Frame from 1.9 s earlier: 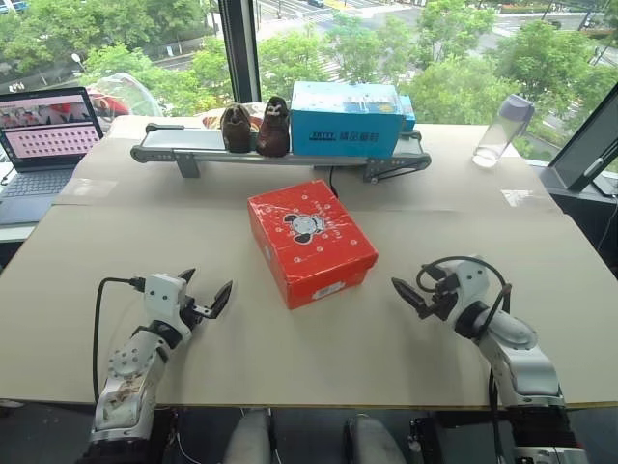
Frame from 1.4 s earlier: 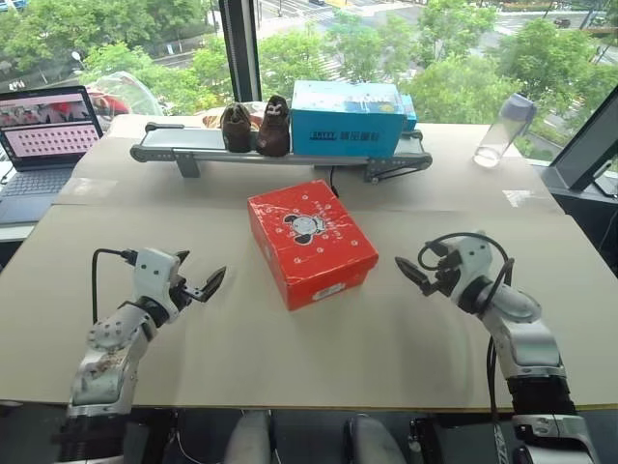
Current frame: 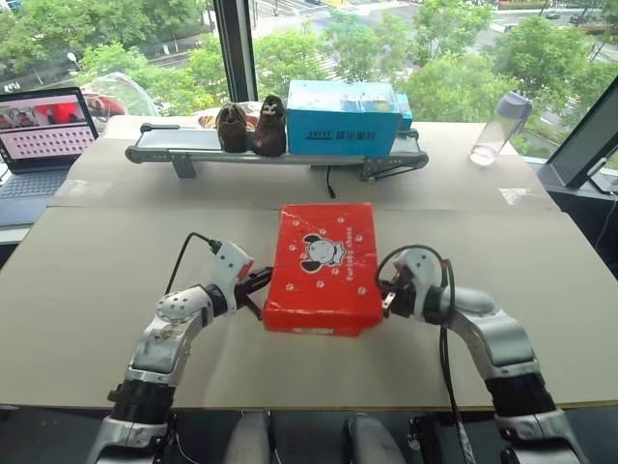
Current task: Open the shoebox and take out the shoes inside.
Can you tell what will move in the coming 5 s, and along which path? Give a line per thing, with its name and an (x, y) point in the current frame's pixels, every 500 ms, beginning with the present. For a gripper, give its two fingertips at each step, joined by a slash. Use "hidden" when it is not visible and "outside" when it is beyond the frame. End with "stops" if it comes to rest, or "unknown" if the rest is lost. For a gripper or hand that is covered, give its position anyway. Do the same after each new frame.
red shoebox: (323, 270) (322, 292) (318, 302) (312, 298) (299, 281) (272, 289) (248, 301) (242, 304) (239, 305) stops
grey sneaker with white sole: hidden hidden hidden hidden (326, 304) (322, 304) (318, 304) (315, 303) (309, 302) (304, 302) (304, 302)
left gripper: (271, 268)/(275, 271) (244, 271)/(248, 274) (204, 242)/(206, 245) (162, 200)/(163, 215) (95, 152)/(92, 218) (93, 145)/(86, 221) (127, 164)/(117, 237) (139, 170)/(132, 239) (134, 160)/(129, 231) (128, 151)/(126, 224) (129, 149)/(129, 221)
right gripper: (369, 285)/(371, 281) (396, 294)/(398, 290) (381, 295)/(382, 290) (353, 277)/(353, 272) (309, 220)/(309, 215) (271, 212)/(273, 205) (275, 223)/(280, 211) (272, 253)/(276, 227) (269, 259)/(271, 241) (265, 266)/(266, 255) (266, 268)/(262, 254)

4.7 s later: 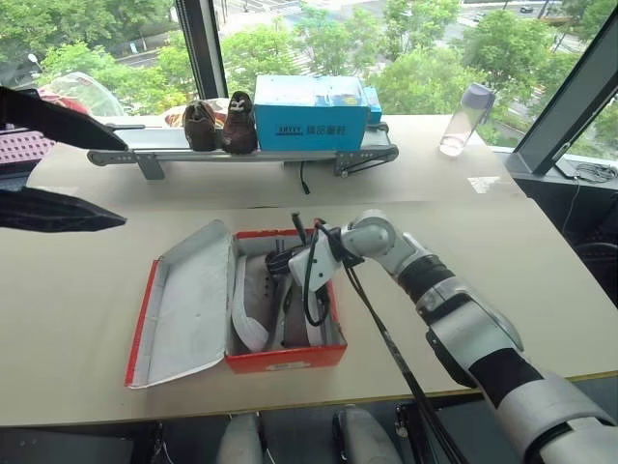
grey sneaker with white sole: (257, 301) (257, 301) (258, 302) (255, 304) (257, 299) (267, 271) (313, 232) (391, 238) (434, 248) (427, 251) (426, 253)
left gripper: (127, 148)/(127, 221) (130, 149)/(130, 221) (133, 150)/(132, 221) (131, 148)/(131, 218) (130, 149)/(130, 219) (141, 155)/(141, 223) (163, 165)/(160, 228) (188, 168)/(183, 227) (200, 168)/(194, 225) (198, 167)/(192, 224) (196, 165)/(191, 222)
right gripper: (265, 268)/(265, 258) (266, 268)/(260, 251) (268, 268)/(256, 245) (261, 267)/(247, 245) (251, 256)/(248, 250) (274, 229)/(272, 223) (331, 200)/(330, 194) (396, 226)/(395, 220) (440, 256)/(440, 251) (446, 256)/(446, 252) (373, 250)/(373, 246)

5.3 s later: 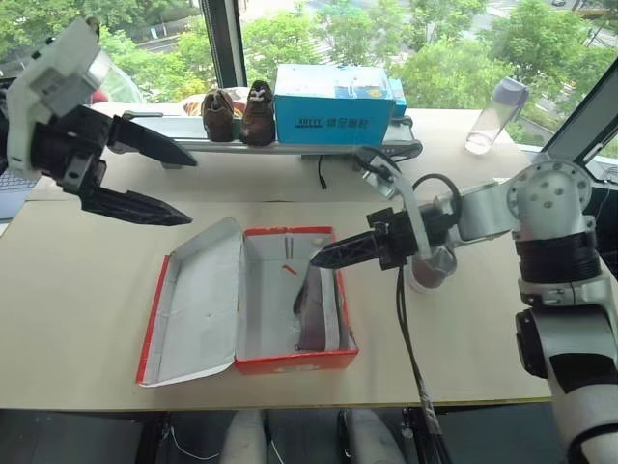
grey sneaker with white sole: (430, 255) (430, 255) (426, 255) (427, 256) (433, 257) (427, 252) (422, 247) (421, 247) (427, 251) (425, 254) (416, 254)
grey sneaker with white sole: (318, 304) (314, 304) (317, 292) (347, 244) (445, 161) (482, 249) (473, 254) (471, 254) (477, 259) (472, 263) (462, 263)
left gripper: (197, 164)/(192, 220) (191, 165)/(188, 224) (188, 165)/(186, 225) (195, 168)/(193, 226) (209, 170)/(205, 227) (217, 172)/(211, 229) (208, 162)/(204, 221) (170, 156)/(178, 206) (122, 168)/(148, 197) (108, 238)/(152, 244) (120, 293)/(171, 290)
right gripper: (311, 264)/(310, 260) (308, 295)/(303, 288) (311, 283)/(307, 278) (343, 234)/(341, 229) (443, 152)/(443, 145) (488, 241)/(488, 236) (481, 248)/(481, 243) (472, 222)/(475, 218) (465, 209)/(491, 203) (453, 253)/(501, 248) (442, 295)/(491, 293)

